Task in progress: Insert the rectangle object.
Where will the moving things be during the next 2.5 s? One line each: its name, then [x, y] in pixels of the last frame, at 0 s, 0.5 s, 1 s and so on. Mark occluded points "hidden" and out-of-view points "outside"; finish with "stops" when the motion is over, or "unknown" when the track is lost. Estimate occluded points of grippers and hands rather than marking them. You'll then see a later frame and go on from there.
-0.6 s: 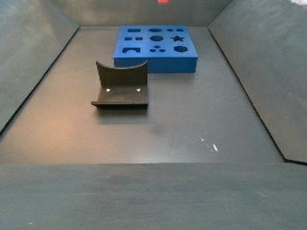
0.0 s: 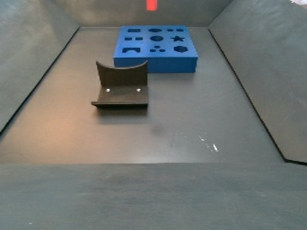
red rectangular peg: [152, 5] [141, 9] [139, 11] [136, 13] [134, 15] [134, 15]

